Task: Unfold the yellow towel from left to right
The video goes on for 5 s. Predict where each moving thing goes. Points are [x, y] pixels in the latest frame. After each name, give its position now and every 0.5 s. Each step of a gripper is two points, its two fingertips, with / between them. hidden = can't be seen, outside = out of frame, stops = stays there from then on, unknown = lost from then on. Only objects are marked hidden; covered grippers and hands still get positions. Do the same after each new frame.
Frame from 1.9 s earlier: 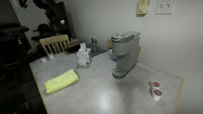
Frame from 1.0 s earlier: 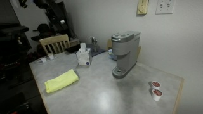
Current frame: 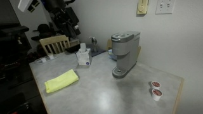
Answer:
gripper: [79, 34]/[69, 36] [76, 37]/[67, 37] [71, 51]/[63, 48] [70, 53]/[62, 50] [66, 56]/[61, 52] [61, 62]/[61, 57] [61, 66]/[63, 60] [61, 70]/[61, 64] [61, 74]/[60, 68] [60, 75]/[58, 70] [63, 75]/[60, 71]

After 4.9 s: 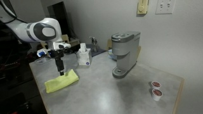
yellow towel: [62, 81] [62, 81] [62, 81] [62, 81] [62, 81] [62, 81] [63, 80] [65, 79] stops
gripper: [63, 75]/[60, 71] [65, 76]/[63, 72] [65, 74]/[63, 71] [64, 75]/[62, 72] [63, 79]/[62, 75] [62, 80]/[62, 78] [63, 78]/[63, 78] [66, 76]/[66, 76] [66, 75]/[66, 75] [67, 76]/[66, 76] [67, 77]/[66, 77]

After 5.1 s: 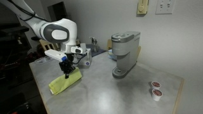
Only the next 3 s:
yellow towel: [65, 81] [65, 82] [67, 80] [68, 80] [69, 81] [72, 86] [73, 88]
gripper: [67, 78]/[66, 77] [67, 78]/[66, 78] [69, 76]/[68, 76] [70, 77]/[70, 76] [72, 78]/[71, 77] [77, 82]/[72, 79] [83, 87]/[75, 81]

